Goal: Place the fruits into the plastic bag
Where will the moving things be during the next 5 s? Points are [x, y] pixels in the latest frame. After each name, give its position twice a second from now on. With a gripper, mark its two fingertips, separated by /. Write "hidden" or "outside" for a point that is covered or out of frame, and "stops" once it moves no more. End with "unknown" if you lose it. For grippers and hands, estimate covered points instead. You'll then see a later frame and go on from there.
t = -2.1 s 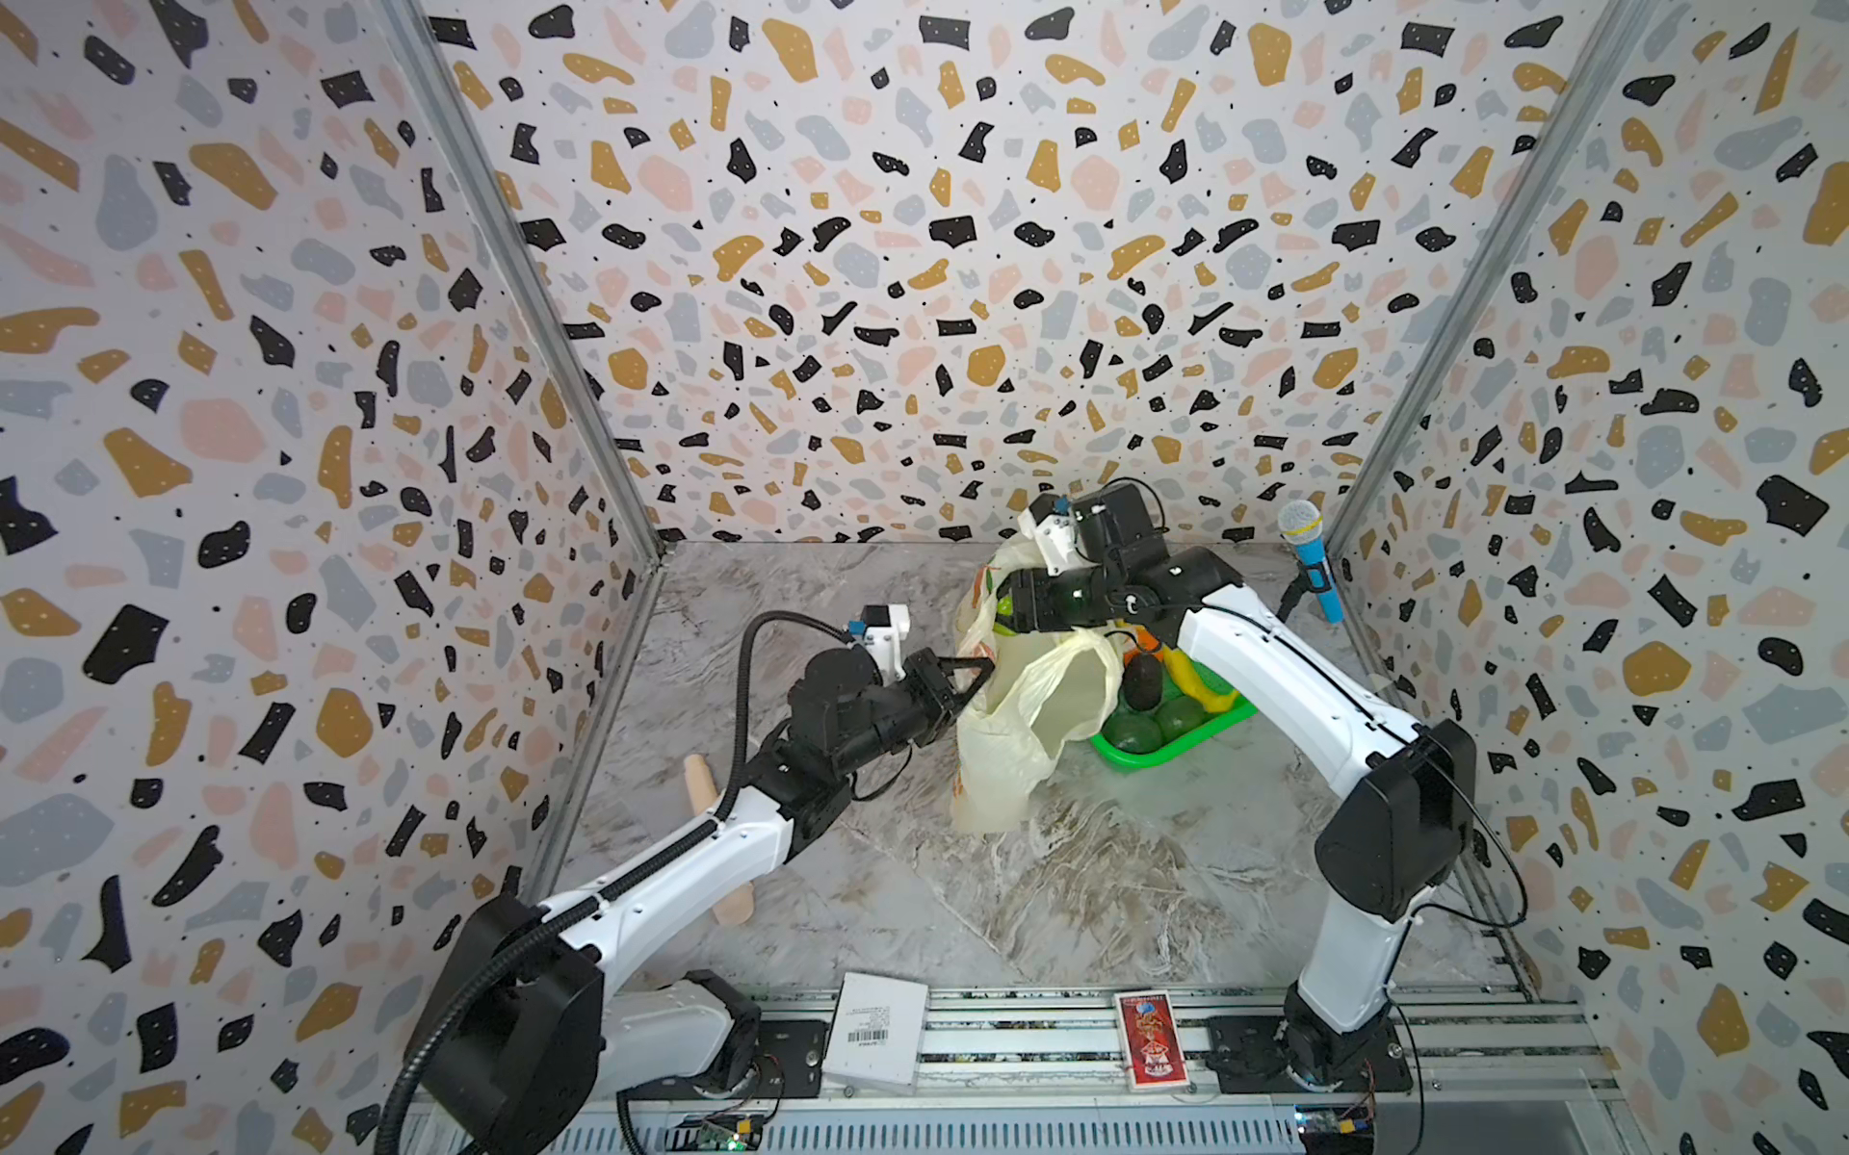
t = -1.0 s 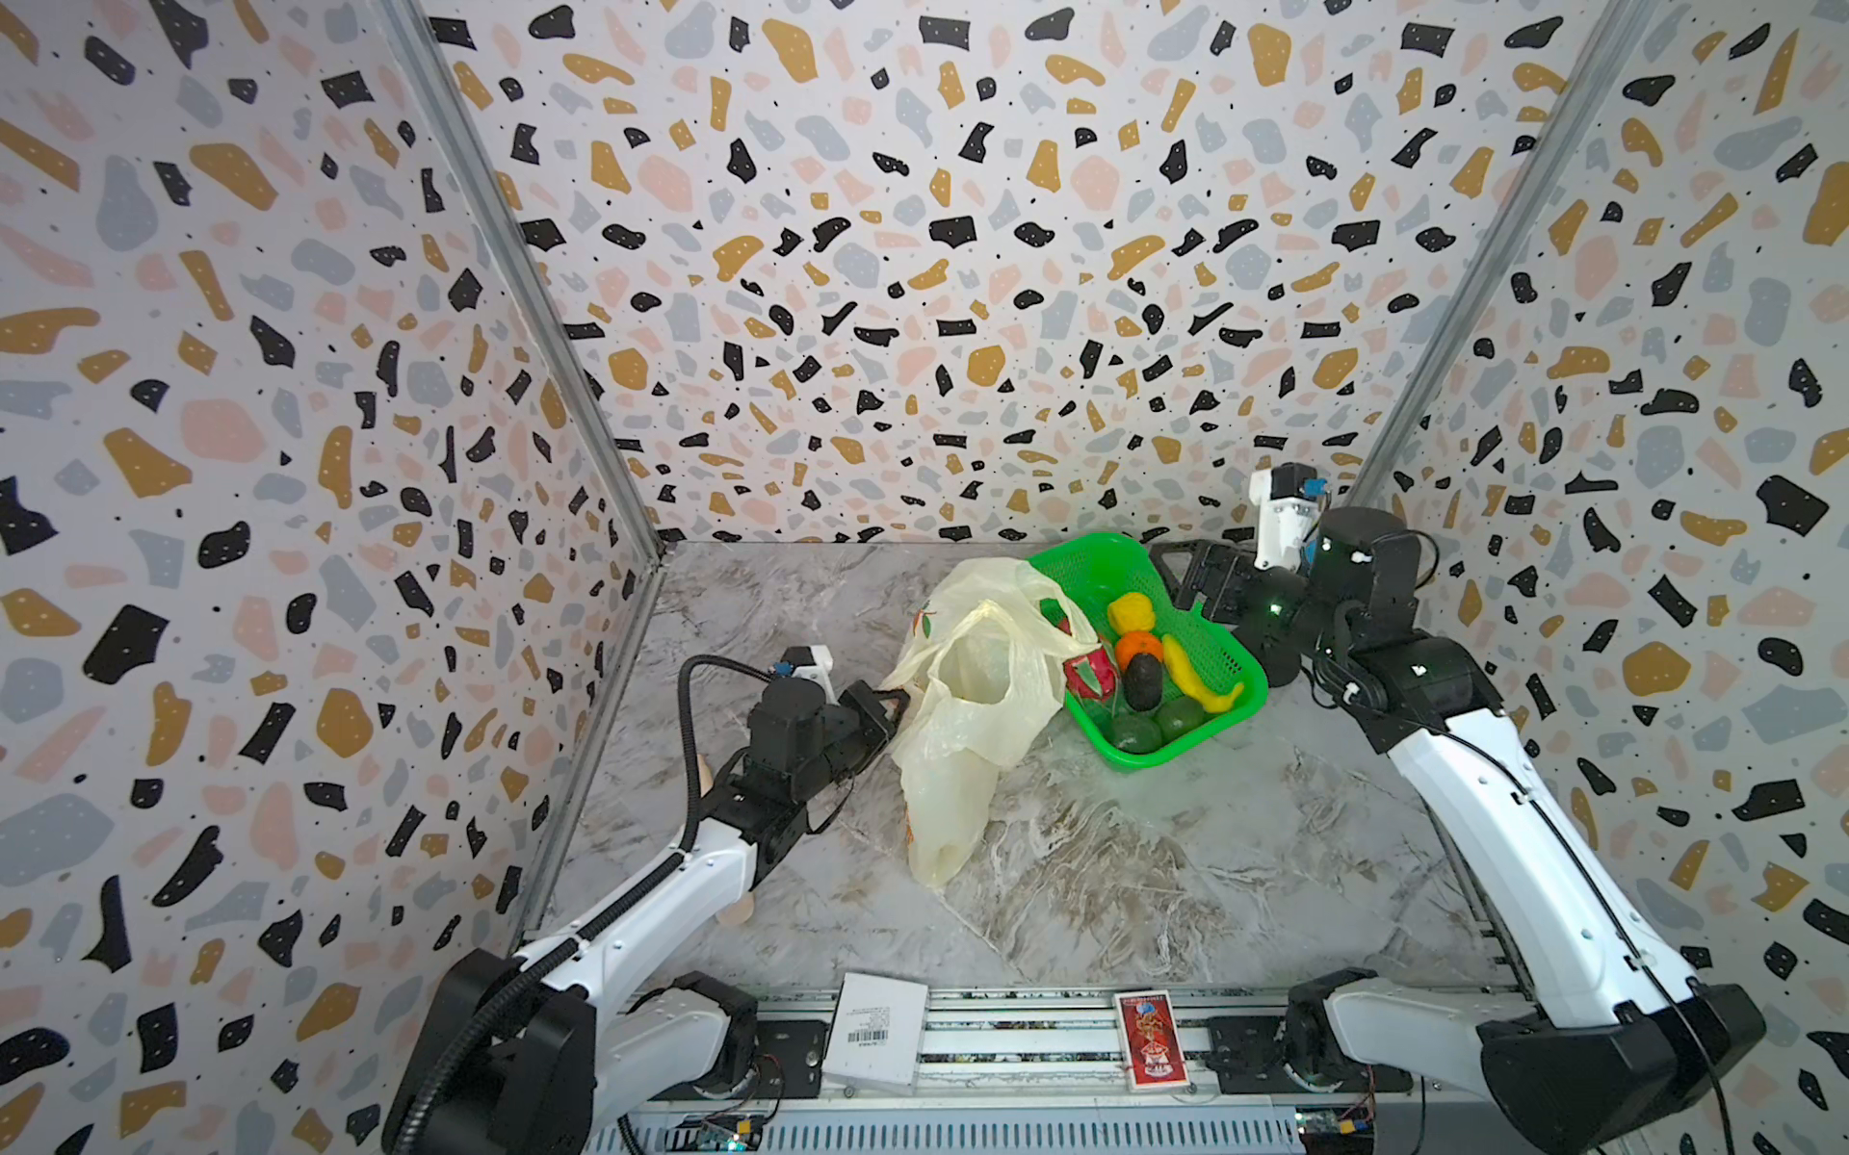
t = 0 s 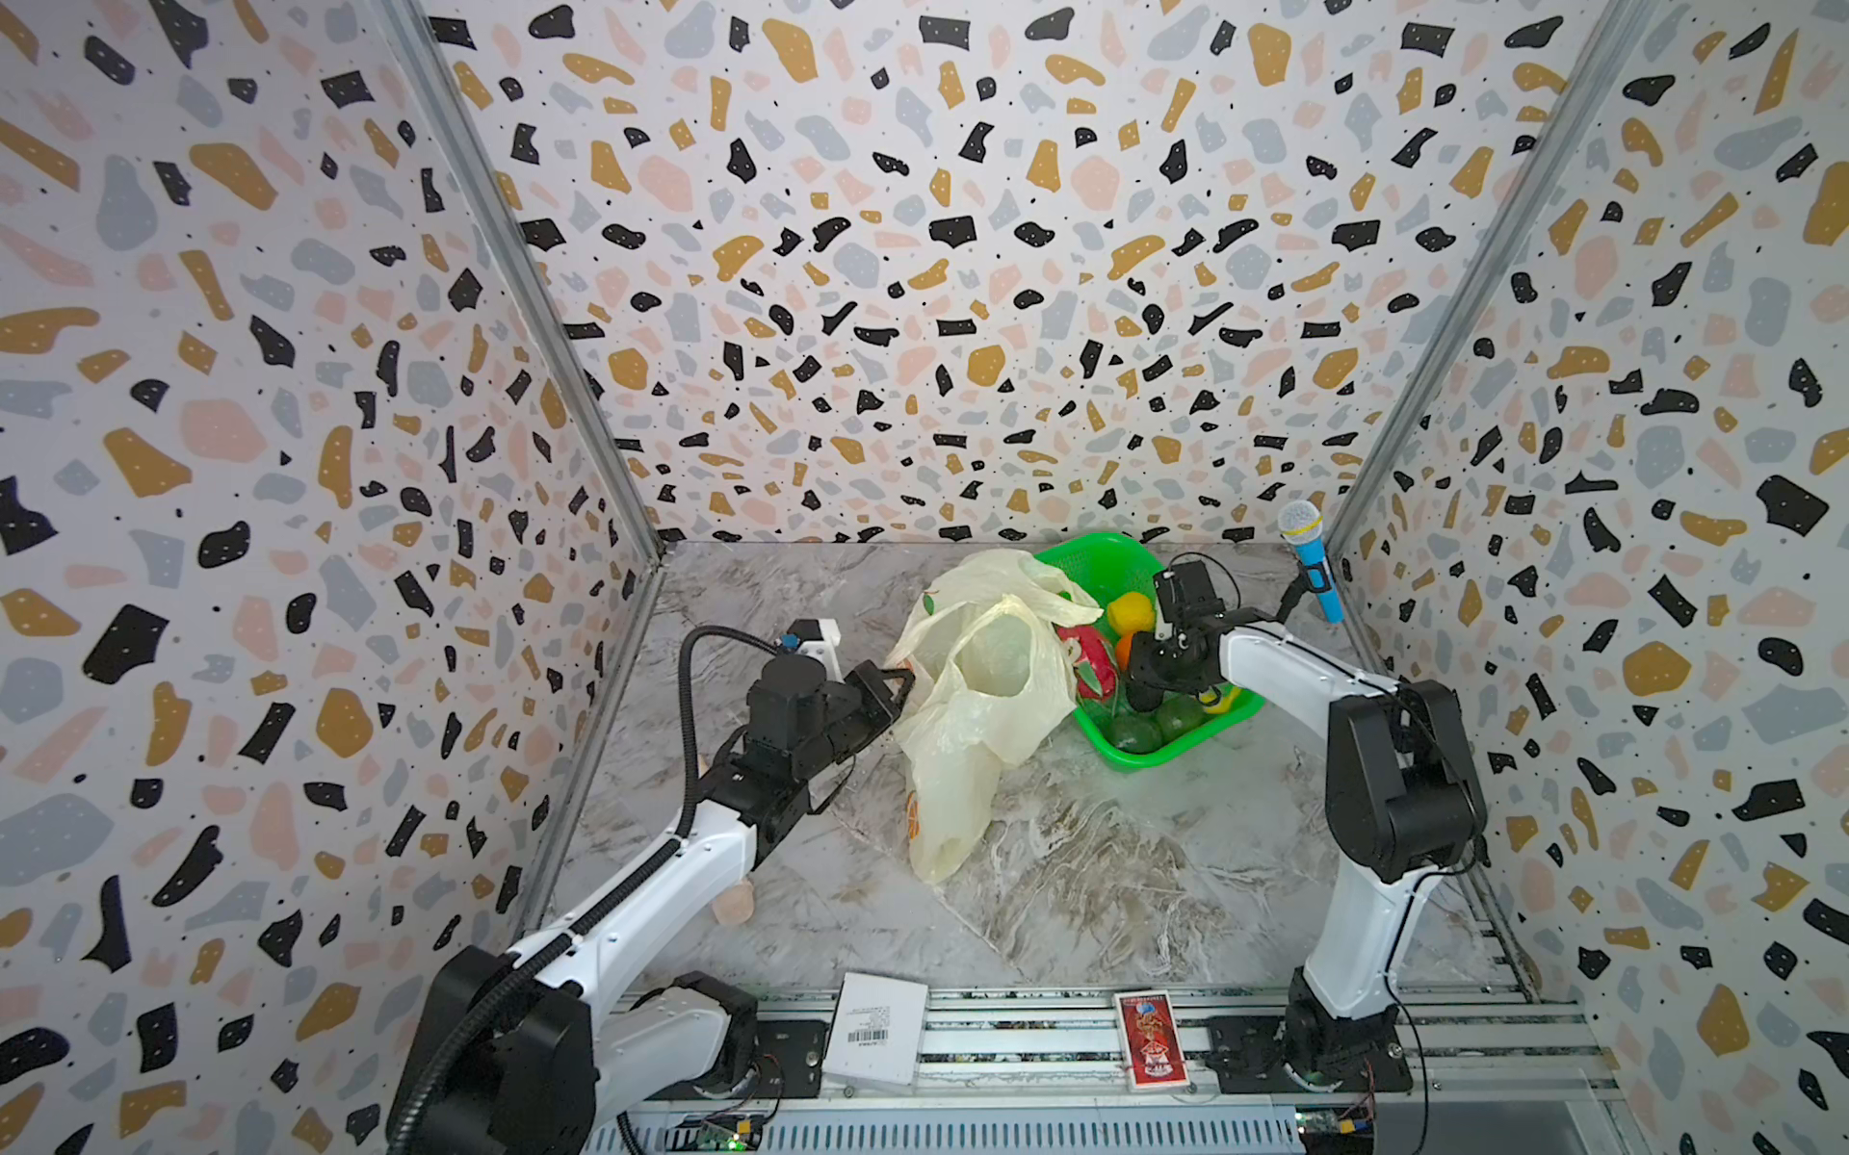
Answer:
dark avocado: [1144, 684] [1182, 632] [1000, 543] [945, 644] [953, 664] hidden hidden hidden hidden hidden hidden
green avocado: [1135, 731] [1135, 736] [1135, 736] [1135, 736] [1135, 736] [1135, 736] [1135, 736] [1134, 736] [1114, 729] [1050, 708] [987, 687]
robot's right gripper: [1133, 663]/[1163, 671] [1167, 616]/[1197, 624] [996, 535]/[1021, 524] [923, 634]/[949, 621] [923, 661]/[961, 643] [1021, 564]/[1071, 545] [1138, 645]/[1187, 655] [1096, 721]/[1145, 722] [1096, 736]/[1137, 735] [1118, 688]/[1146, 690] [1023, 571]/[1049, 563]

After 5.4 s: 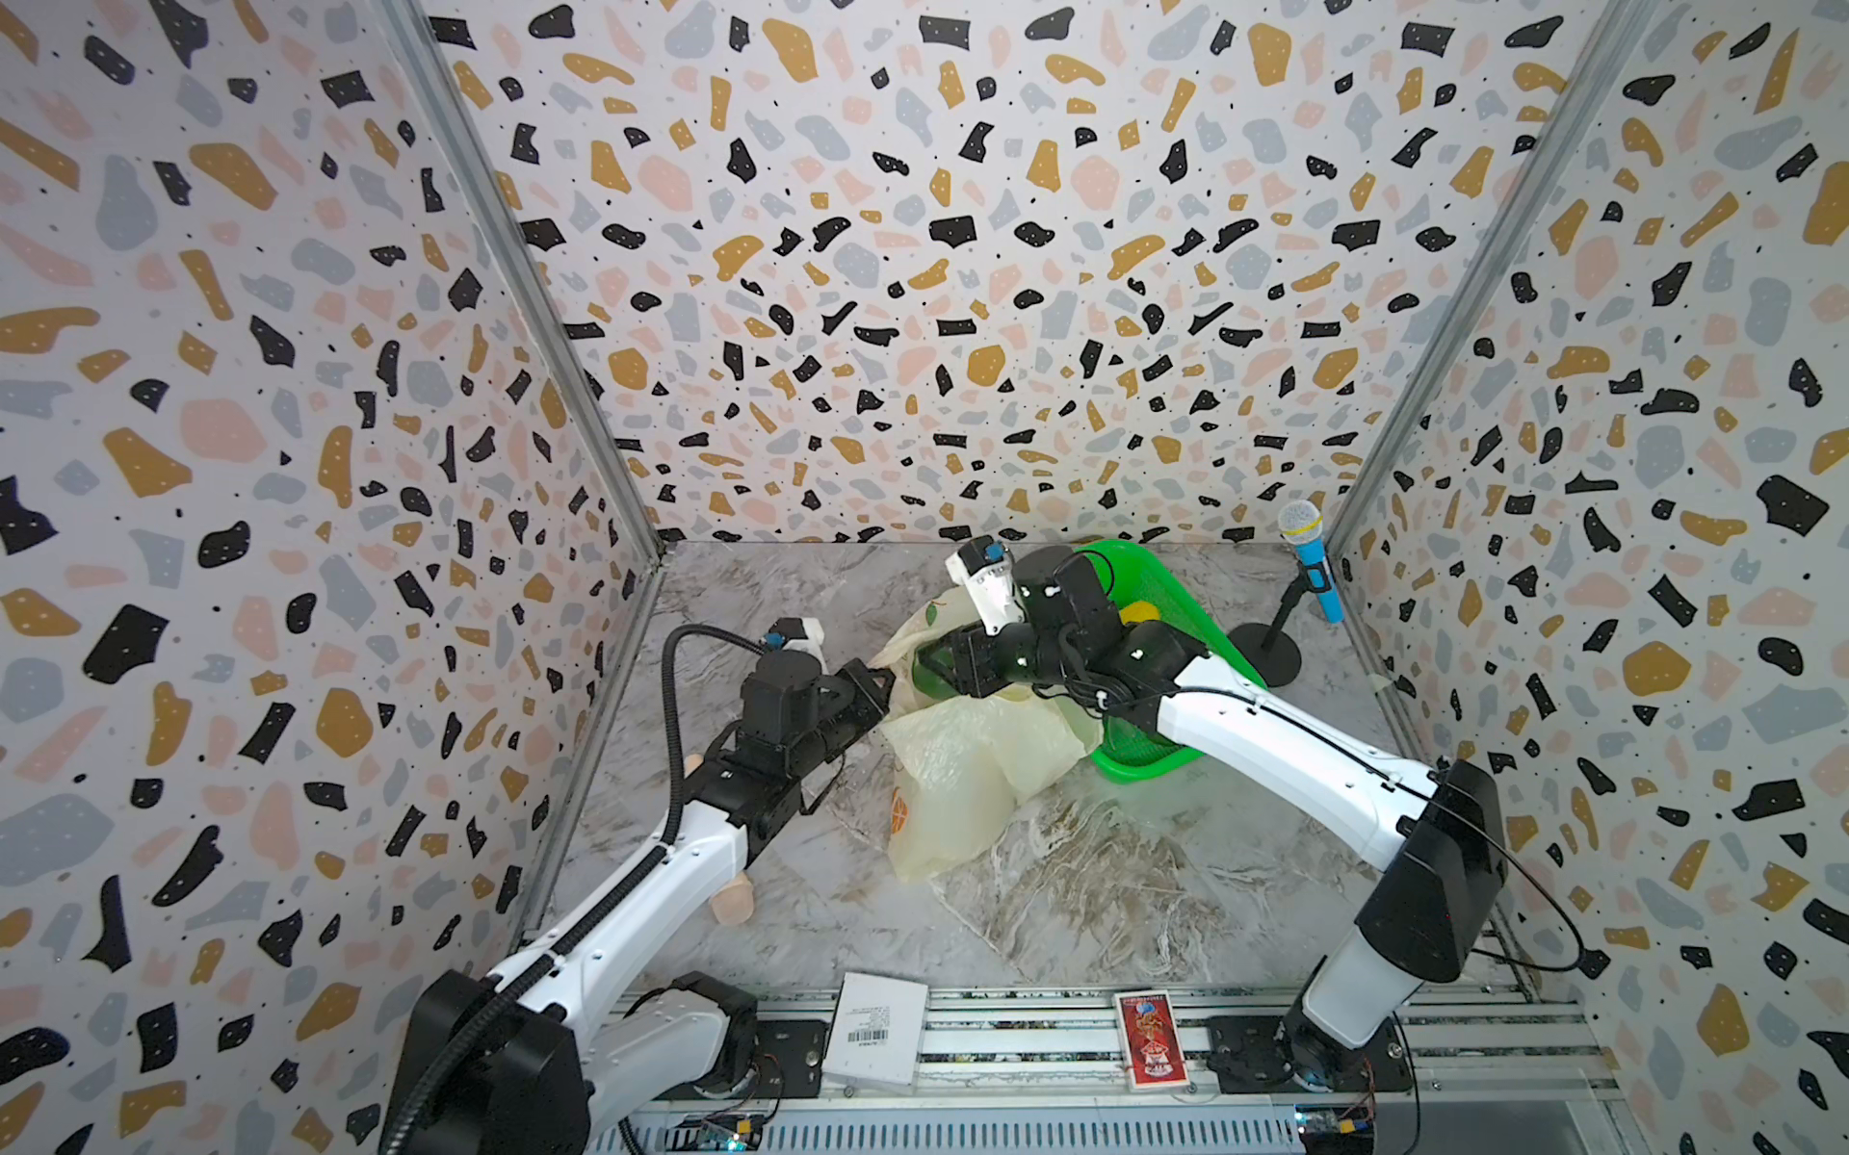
robot's right gripper: [920, 652]/[944, 643] [897, 716]/[935, 698] [914, 692]/[959, 670] [1154, 555]/[1208, 568] [1136, 694]/[1192, 707] [1140, 712]/[1181, 721] [1152, 674]/[1177, 680] [995, 578]/[1018, 572] [898, 654]/[938, 643] [1052, 533]/[1101, 530] [1154, 638]/[1201, 663]

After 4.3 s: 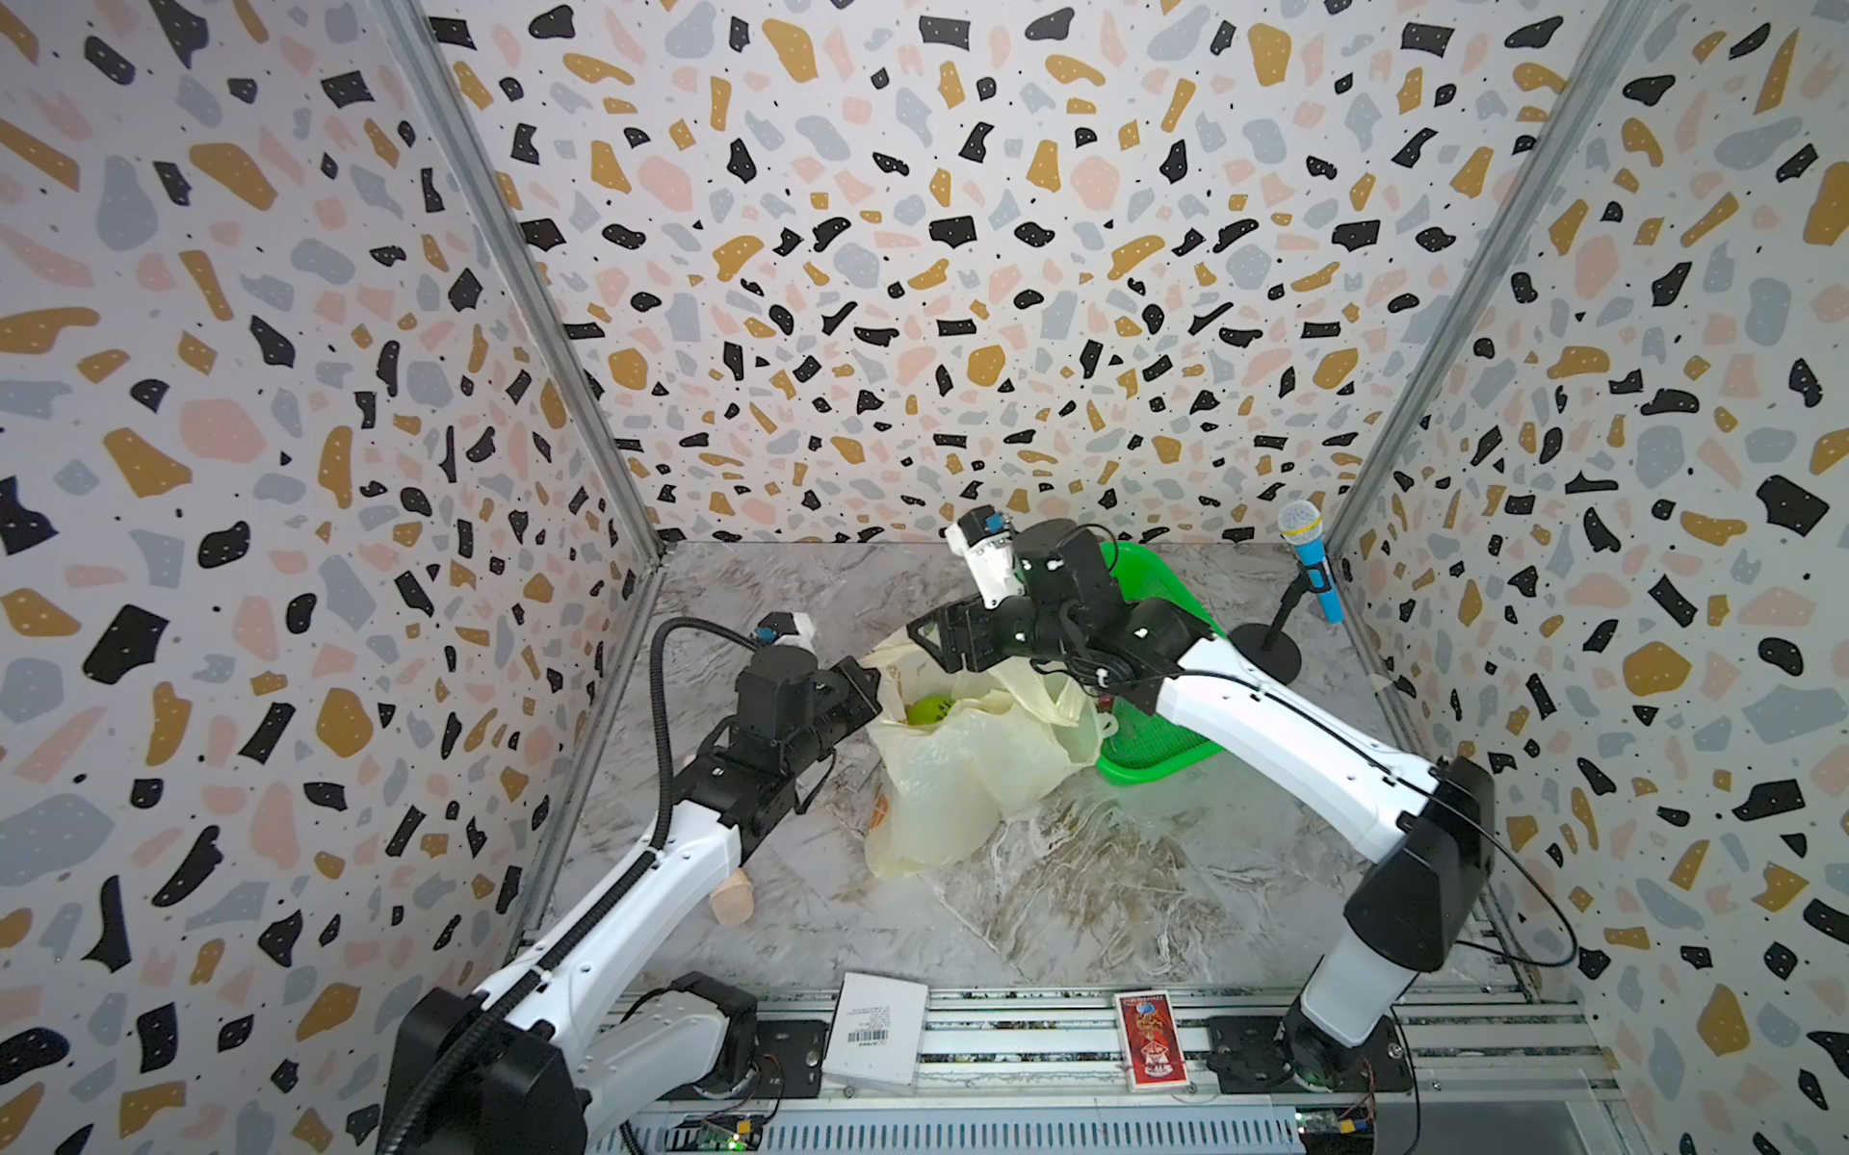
orange: hidden [1144, 667] [1144, 667] [1141, 667] [1154, 638] [1073, 655] [922, 716] [946, 704] [970, 692] stops
robot's right gripper: [914, 620]/[959, 605] [1170, 577]/[1216, 597] [1141, 641]/[1184, 671] [1123, 654]/[1161, 689] [1135, 657]/[1158, 679] [1033, 585]/[1062, 585] [916, 696]/[960, 682] [978, 633]/[1027, 620] [1166, 600]/[1218, 622] [1163, 682]/[1218, 699] [1151, 693]/[1176, 700]

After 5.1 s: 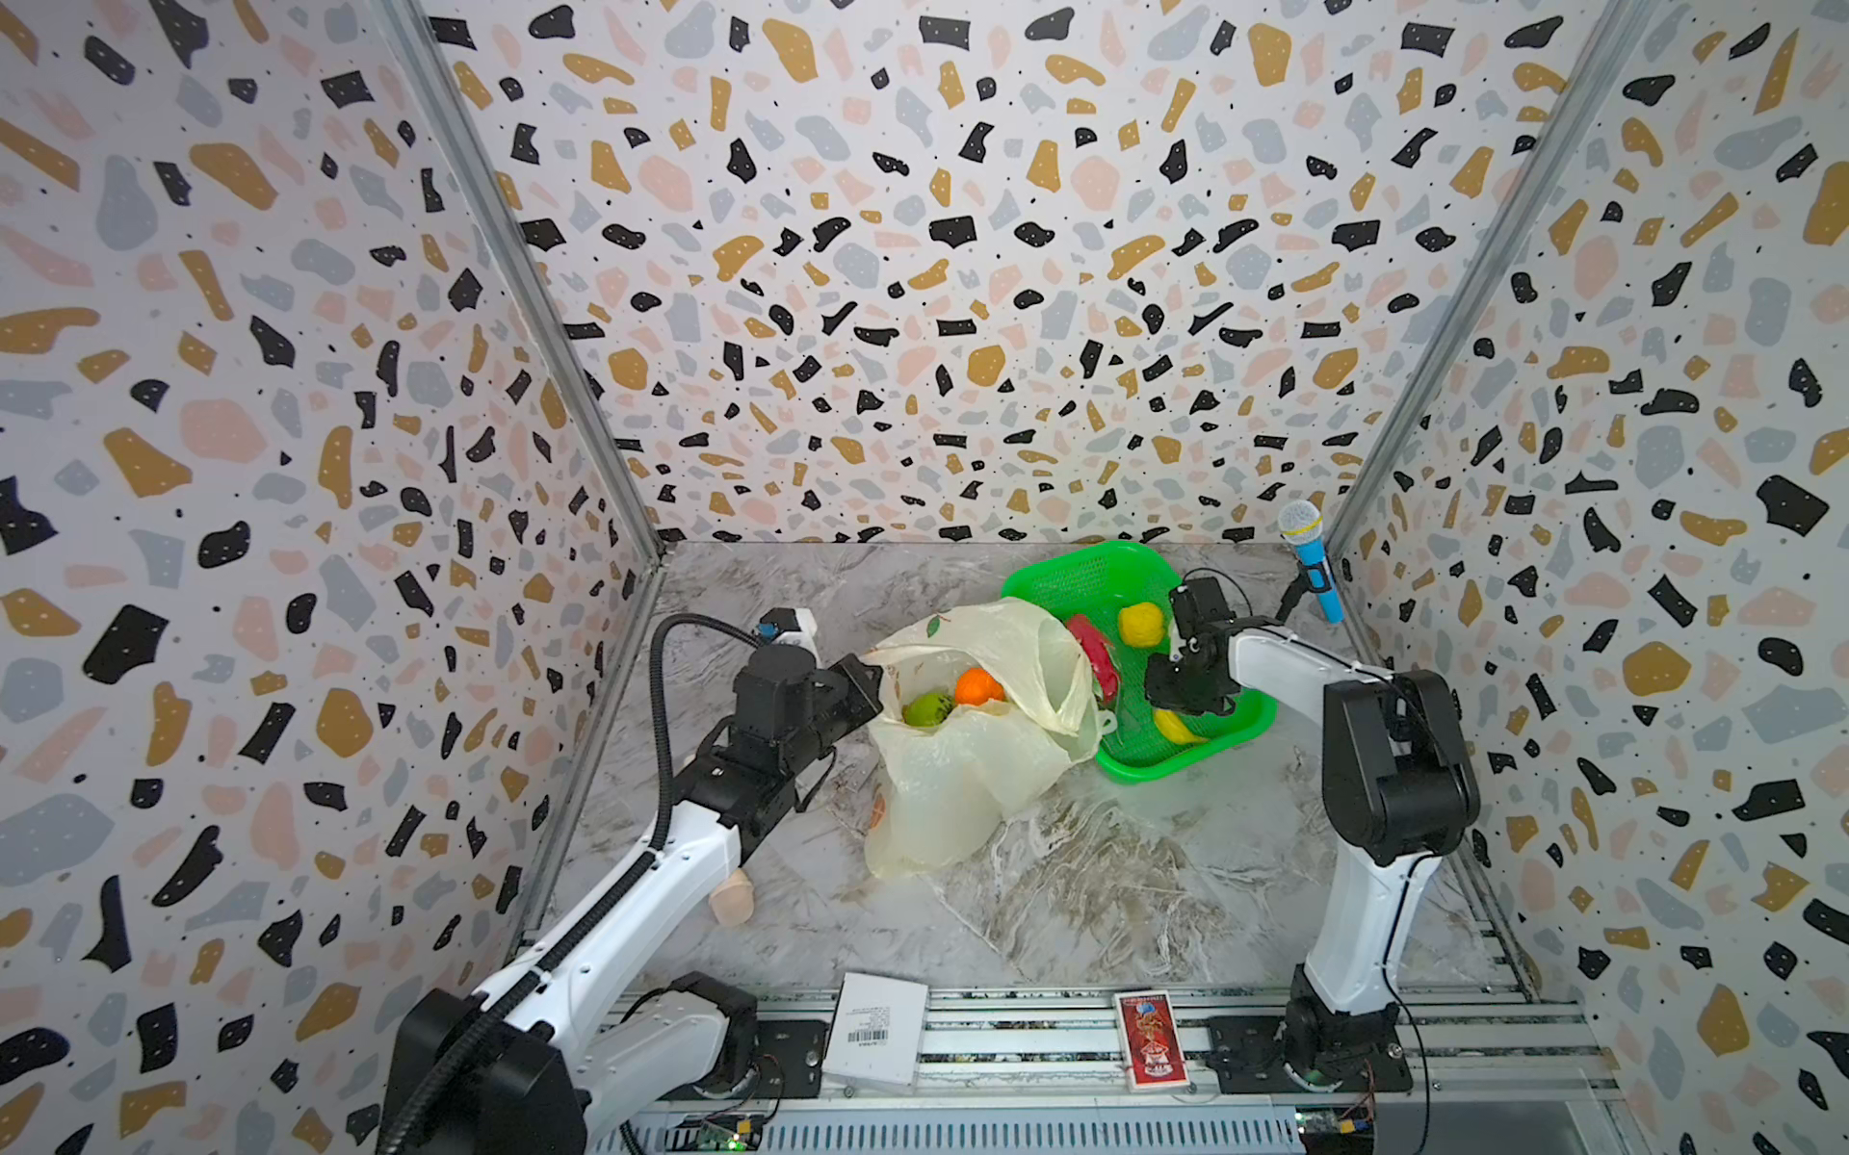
yellow banana: [1173, 710] [1079, 703] [985, 696] [910, 690] hidden hidden hidden hidden hidden hidden hidden
yellow lemon: [1141, 624] [1141, 624] [1141, 624] [1141, 624] [1141, 624] [1141, 624] [1141, 624] hidden hidden [971, 650] [957, 666]
robot's right gripper: [1157, 694]/[1168, 697] [1146, 583]/[1153, 584] [923, 654]/[928, 651] [912, 698]/[938, 684] [992, 609]/[1043, 581] [1131, 560]/[1190, 575] [1123, 595]/[1177, 612] [1123, 626]/[1155, 636] [1121, 583]/[1148, 589] [933, 704]/[955, 691] [925, 664]/[979, 652]

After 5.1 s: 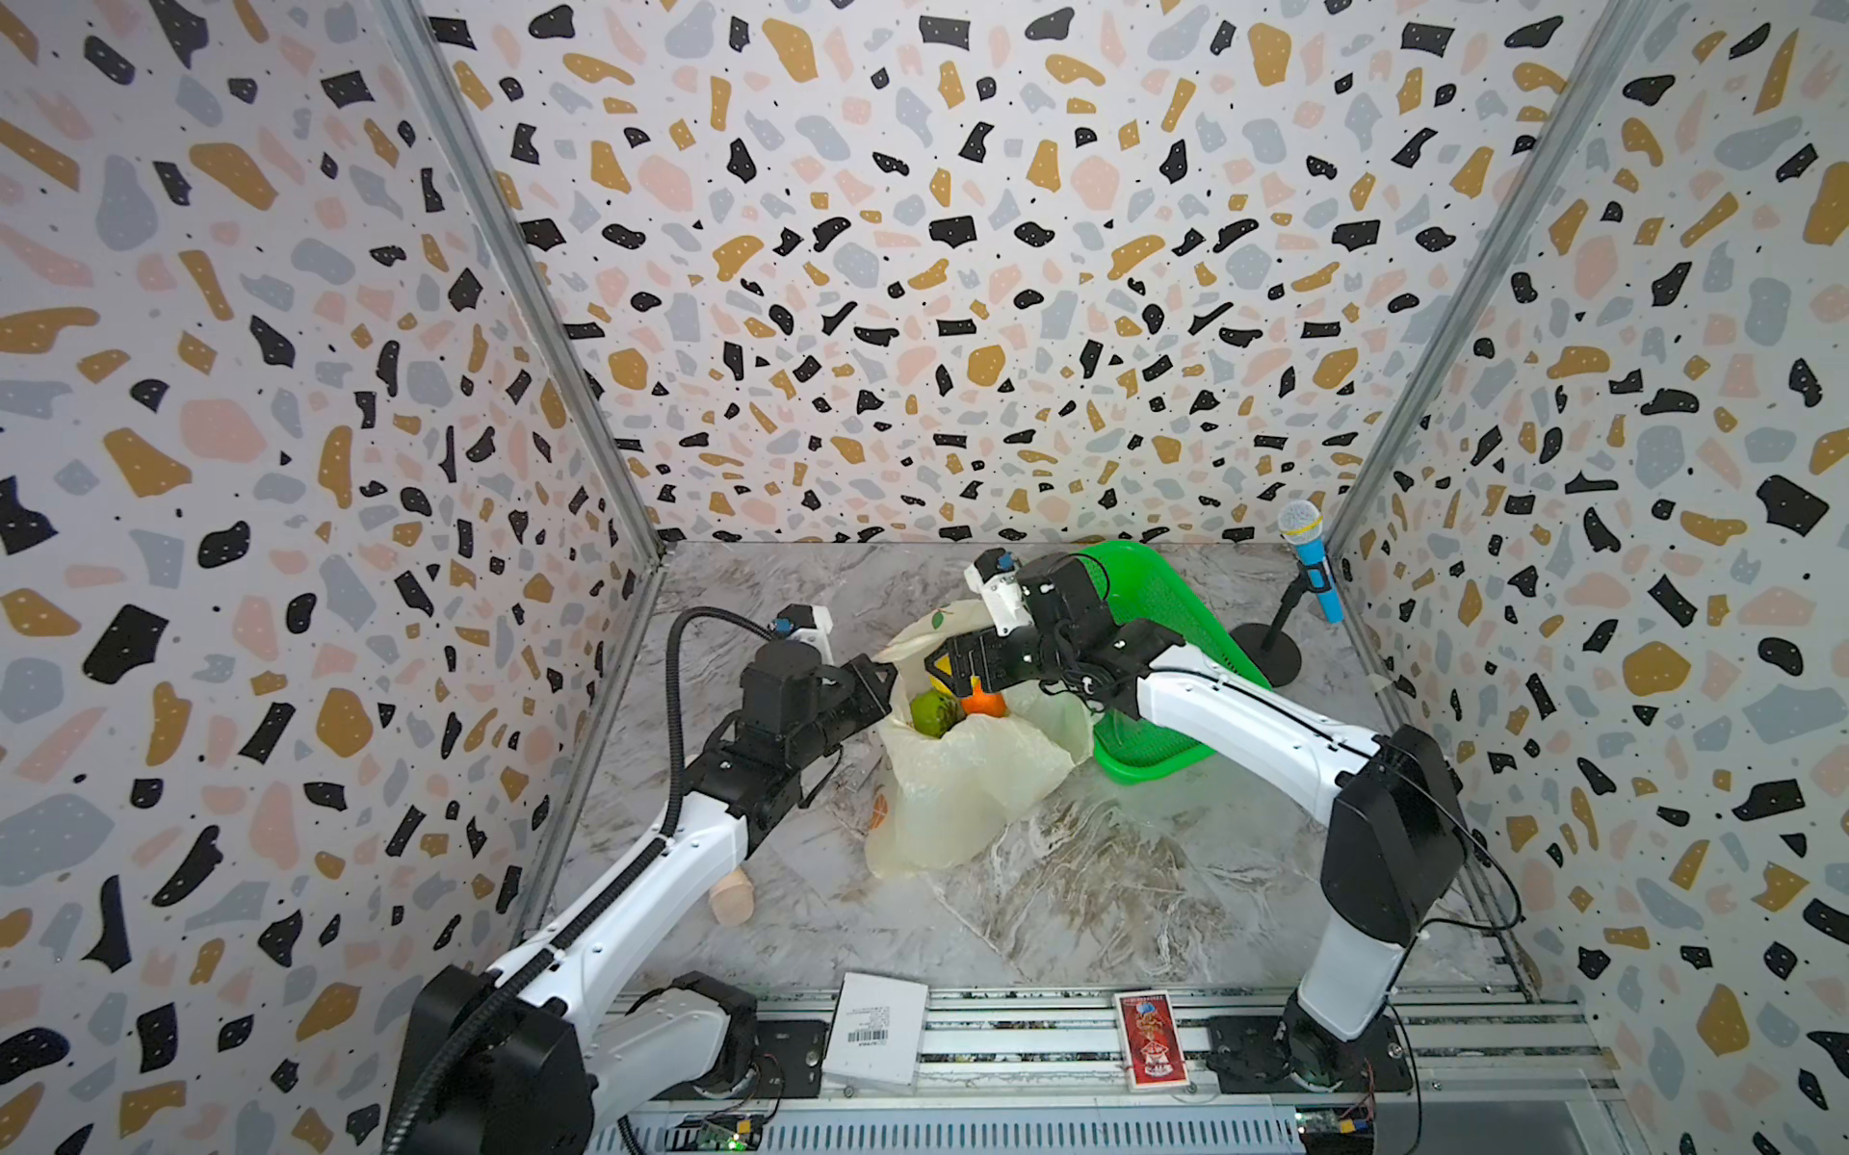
light green fruit: [933, 713] [953, 725] hidden hidden hidden hidden hidden [984, 735] stops
orange: [982, 699] [1011, 713] hidden hidden hidden hidden hidden [1038, 728] stops
yellow lemon: [953, 670] [974, 687] [997, 699] stops
robot's right gripper: [925, 659]/[979, 645] [1020, 643]/[1071, 607] [1070, 628]/[1114, 618] [977, 663]/[1011, 643] [1042, 684]/[1082, 666] [1007, 741]/[1043, 718] [945, 756]/[967, 730] [968, 897]/[987, 851] [980, 799]/[1017, 734] [1164, 529]/[1227, 504] [1086, 614]/[1133, 631]

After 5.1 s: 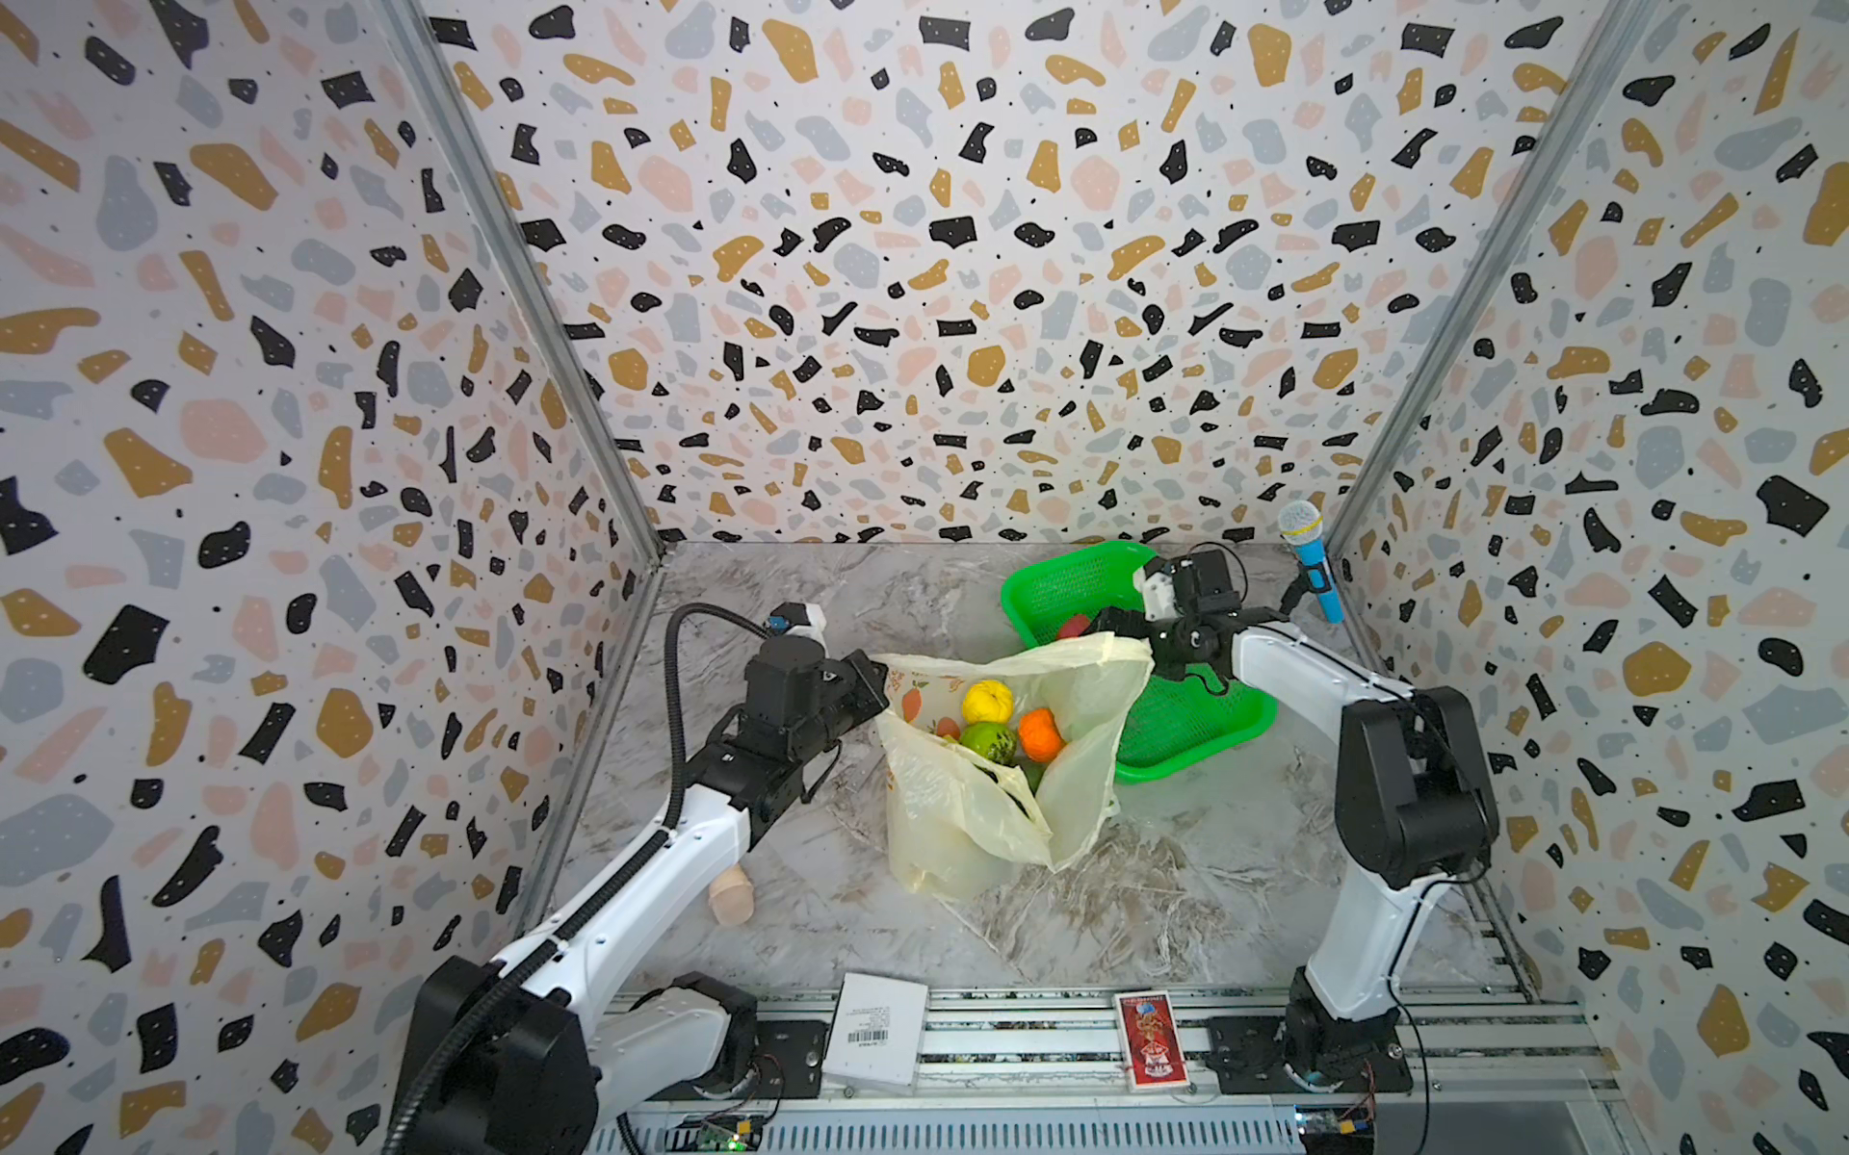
red dragon fruit: [1086, 655] [1084, 649] [1104, 628] [1155, 551] [1044, 614] [978, 710] [995, 704] [1014, 684] [1002, 718] [1009, 735] [1000, 771]
robot's left gripper: [885, 664]/[885, 664] [886, 667]/[886, 667] [886, 667]/[886, 667] [887, 667]/[887, 667] [888, 666]/[888, 666] [892, 663]/[892, 663] [899, 660]/[899, 660] [917, 666]/[917, 666] stops
robot's right gripper: [1081, 634]/[1129, 651] [1057, 638]/[1109, 646] [1080, 638]/[1128, 652] [1174, 509]/[1232, 513] [983, 658]/[1019, 603] [955, 741]/[998, 687] [965, 745]/[1007, 691] [992, 707]/[1036, 663] [974, 757]/[1016, 706] [996, 753]/[1041, 696] [981, 799]/[1017, 736]

